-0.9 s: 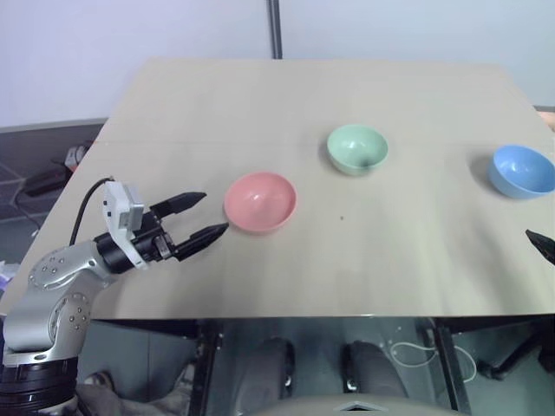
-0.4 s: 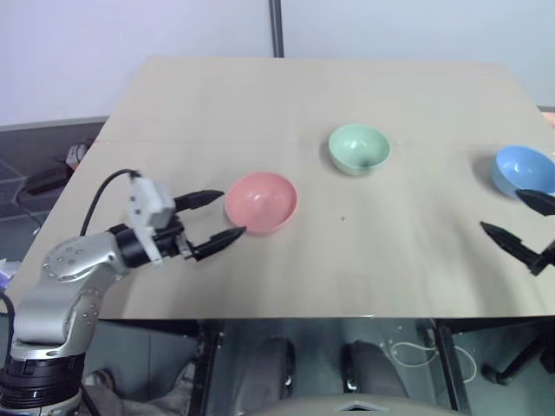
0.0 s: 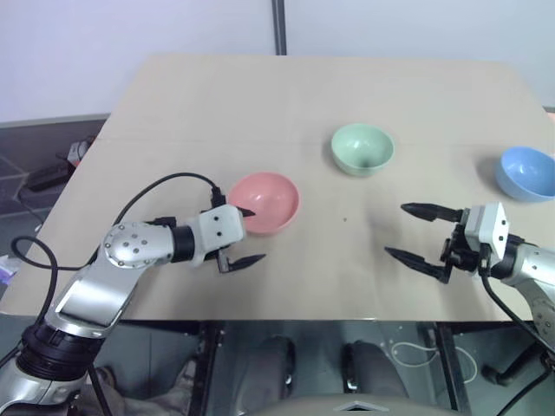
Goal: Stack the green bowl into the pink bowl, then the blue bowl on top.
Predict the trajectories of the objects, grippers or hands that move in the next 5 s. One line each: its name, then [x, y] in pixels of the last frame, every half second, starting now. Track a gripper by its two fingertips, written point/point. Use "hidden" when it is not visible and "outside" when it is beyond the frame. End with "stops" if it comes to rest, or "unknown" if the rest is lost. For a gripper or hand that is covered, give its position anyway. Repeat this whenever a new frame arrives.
pink bowl: [261, 203] [254, 199] [336, 208] [351, 212] [358, 216] [353, 214] [355, 215] [355, 214] [357, 210] [353, 207] [352, 205]
green bowl: [359, 150] [359, 150] [359, 150] [359, 150] [359, 149] [362, 141] [369, 138] [370, 196] [363, 209] [356, 205] [353, 203]
blue bowl: [524, 172] [524, 172] [524, 172] [524, 172] [524, 172] [524, 172] [524, 172] [523, 170] [520, 166] [520, 166] [488, 160]
left gripper: [256, 214]/[266, 255] [263, 224]/[271, 232] [330, 231]/[334, 244] [339, 189]/[331, 221] [329, 130]/[324, 158] [357, 154]/[348, 167] [356, 163]/[351, 171] [346, 198]/[338, 215] [329, 172]/[326, 211] [303, 177]/[311, 219] [292, 180]/[305, 222]
right gripper: [401, 206]/[384, 248] [401, 205]/[382, 246] [465, 227]/[433, 261] [471, 218]/[432, 248] [467, 208]/[428, 236] [476, 219]/[433, 245] [482, 217]/[437, 241] [493, 212]/[448, 235] [507, 185]/[463, 205] [507, 172]/[482, 186] [471, 170]/[459, 180]

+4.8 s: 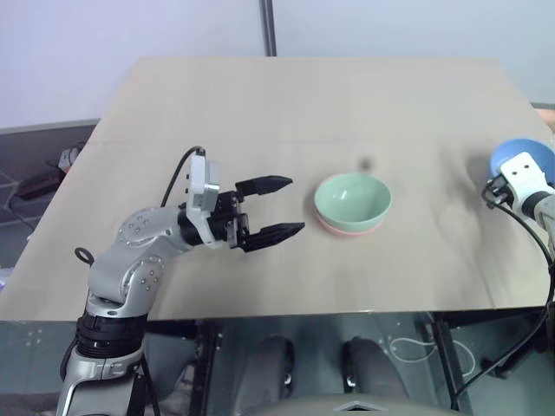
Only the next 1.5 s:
blue bowl: [523, 165] [435, 154] [387, 166] [365, 192]
left gripper: [293, 180]/[305, 224] [290, 178]/[304, 220] [281, 182]/[299, 219] [268, 189]/[290, 221]
right gripper: [504, 170]/[494, 180] [423, 171]/[406, 180] [401, 171]/[378, 189] [419, 169]/[389, 206]

